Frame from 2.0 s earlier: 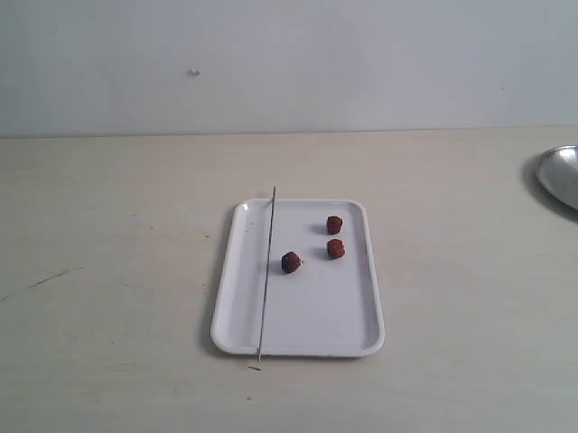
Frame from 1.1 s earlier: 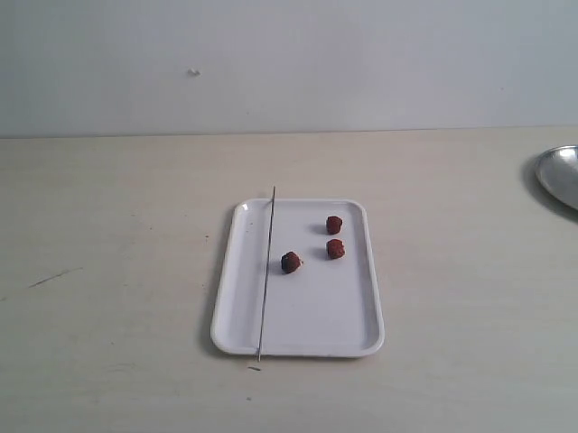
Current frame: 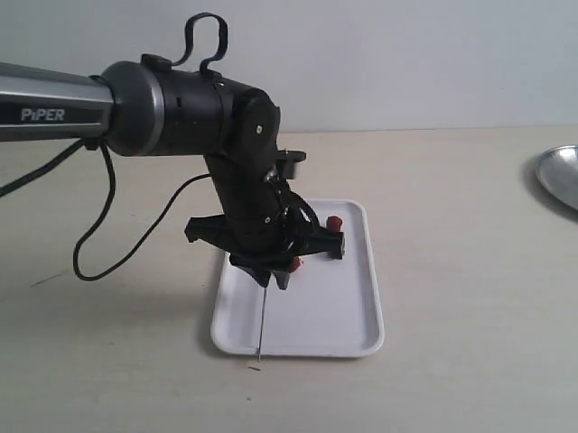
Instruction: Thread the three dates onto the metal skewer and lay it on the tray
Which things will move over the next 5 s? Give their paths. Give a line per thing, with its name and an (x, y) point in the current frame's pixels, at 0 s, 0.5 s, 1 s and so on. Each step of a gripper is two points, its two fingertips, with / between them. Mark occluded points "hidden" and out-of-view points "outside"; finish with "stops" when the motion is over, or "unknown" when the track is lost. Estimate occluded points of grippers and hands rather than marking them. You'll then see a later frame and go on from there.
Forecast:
thin metal skewer: (266, 273) (266, 273) (266, 273) (266, 273) (254, 273) (197, 274) (140, 275) (122, 286) (123, 304) (126, 302) (127, 300)
robot's left gripper: (270, 283)/(289, 286) (252, 288)/(283, 295) (249, 298)/(280, 305) (253, 303)/(277, 308) (262, 304)/(265, 305) (235, 248)/(237, 249) (125, 290)/(127, 292) (71, 336)/(73, 339) (64, 367)/(66, 369) (66, 354)/(68, 357) (65, 350)/(67, 353)
robot's right gripper: outside outside outside outside outside outside outside outside outside outside (454, 198)/(454, 197)

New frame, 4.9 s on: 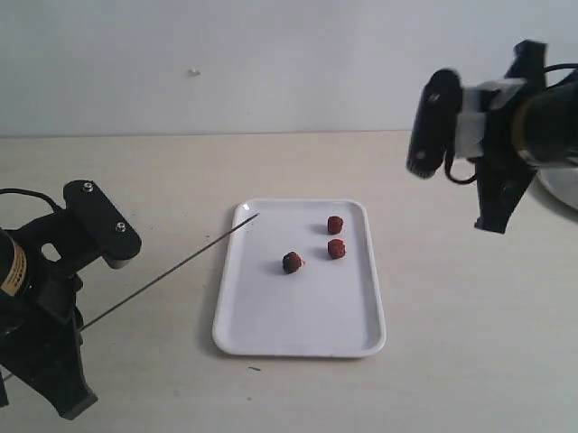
robot's left gripper: (66, 350)/(67, 352) (55, 358)/(57, 360) stops
robot's right gripper: (469, 147)/(469, 147) (362, 209)/(358, 191) (326, 243)/(307, 205) (307, 247)/(288, 212) (308, 276)/(289, 243) (305, 275)/(285, 243) (300, 276)/(281, 243) (298, 275)/(280, 245) (297, 274)/(282, 249) (296, 273)/(283, 252) (303, 260)/(295, 246)

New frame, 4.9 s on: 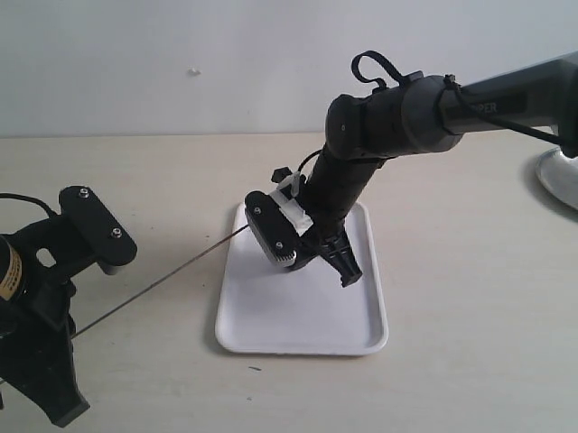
thin metal skewer: (125, 303) (125, 303) (125, 303) (125, 303) (126, 302) (127, 301) (126, 302) (124, 304) (124, 304) (145, 287) (173, 263)
robot's left gripper: (56, 358)/(57, 360) (56, 358)/(57, 360) (56, 358)/(57, 360) (56, 358)/(57, 360) (58, 356)/(60, 359) (61, 354)/(62, 357) (61, 354)/(62, 357) (57, 358)/(58, 360) (56, 358)/(57, 361) (103, 324)/(105, 327) (151, 283)/(153, 285)
robot's right gripper: (296, 269)/(288, 255) (310, 231)/(301, 217) (289, 228)/(277, 214) (291, 213)/(279, 198) (283, 214)/(271, 199) (269, 221)/(257, 205) (265, 223)/(254, 207) (254, 231)/(242, 215) (248, 236)/(236, 219) stops

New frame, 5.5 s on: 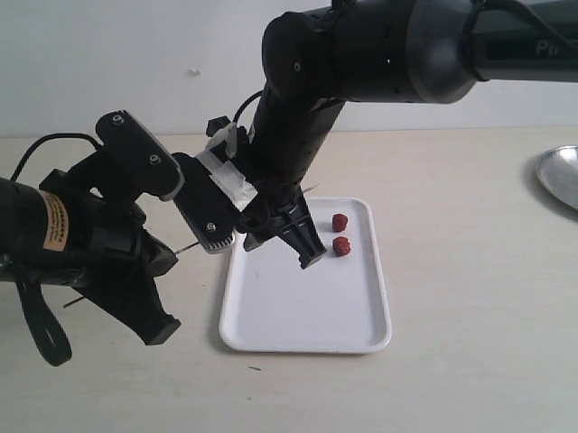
thin metal skewer: (191, 246) (188, 235) (186, 225) (184, 214) (172, 213) (160, 213) (150, 212) stops
dark red date: hidden hidden hidden (233, 179) (217, 178) (201, 177) (188, 176) stops
robot's left gripper: (169, 265)/(171, 267) (178, 256)/(179, 259) (189, 243)/(191, 245) (168, 236)/(170, 237) (173, 224)/(175, 226) (153, 240)/(155, 242) (134, 238)/(136, 239) stops
robot's right gripper: (250, 248)/(230, 217) (252, 235)/(227, 190) (270, 209)/(246, 146) (302, 153)/(288, 83) (352, 145)/(392, 103) (353, 180)/(382, 138) (339, 185)/(354, 145) (339, 202)/(349, 168) (341, 213)/(350, 180) (338, 227)/(346, 196) (339, 230)/(346, 199)

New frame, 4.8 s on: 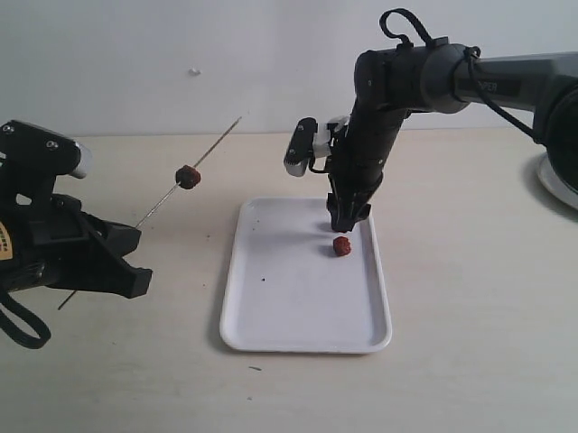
thin metal skewer: (150, 213) (150, 213) (150, 213) (150, 213) (150, 213) (145, 220) (137, 232) (132, 237) (144, 215) (165, 196) (166, 194)
dark red date: (188, 177) (188, 177) (188, 177) (188, 177) (188, 177) (182, 183) (172, 194) (164, 197) (171, 174) (192, 154) (193, 152)
robot's left gripper: (134, 239)/(136, 240) (134, 239)/(136, 240) (134, 239)/(136, 240) (134, 239)/(136, 240) (134, 239)/(136, 240) (132, 243)/(135, 244) (127, 254)/(129, 255) (122, 265)/(124, 265) (135, 236)/(137, 236) (161, 222)/(163, 222) (164, 215)/(166, 215)
robot's right gripper: (339, 231)/(347, 200) (338, 230)/(345, 199) (338, 237)/(346, 206) (340, 228)/(344, 215) (340, 227)/(344, 216) (335, 218)/(342, 210) (311, 161)/(324, 158) (250, 118)/(262, 122) (225, 79)/(236, 87) (224, 69)/(235, 78) (219, 70)/(230, 79)

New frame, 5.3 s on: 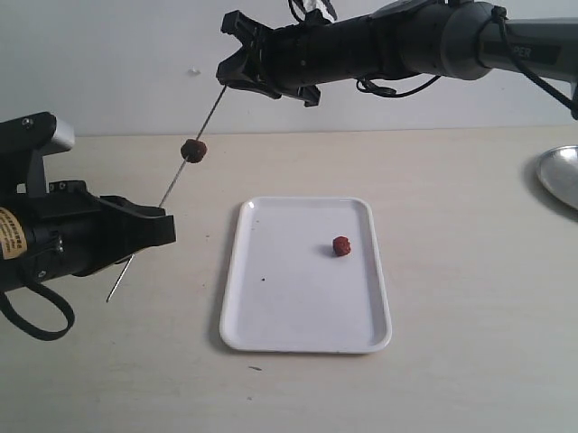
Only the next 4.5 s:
thin metal skewer: (167, 193) (169, 187) (186, 165) (188, 134) (182, 138) (163, 182) (126, 220) (108, 228) stops
dark red date: (193, 151) (195, 145) (204, 131) (203, 109) (195, 116) (188, 152) (164, 178) (149, 182) stops
red date: hidden hidden hidden hidden (200, 96) (200, 129) (182, 152) (169, 153) stops
robot's left gripper: (162, 220)/(164, 220) (165, 212)/(167, 212) (172, 206)/(175, 206) (174, 168)/(176, 168) (170, 164)/(172, 164) (156, 220)/(158, 220) (108, 239)/(110, 240) (89, 258)/(91, 259) stops
robot's right gripper: (218, 70)/(229, 78) (213, 74)/(224, 82) (211, 74)/(222, 82) (205, 78)/(216, 86) (190, 68)/(224, 92) (255, 79)/(293, 77) (333, 175)/(353, 149) (361, 234)/(358, 198) (355, 249)/(346, 212) (348, 254)/(338, 217)

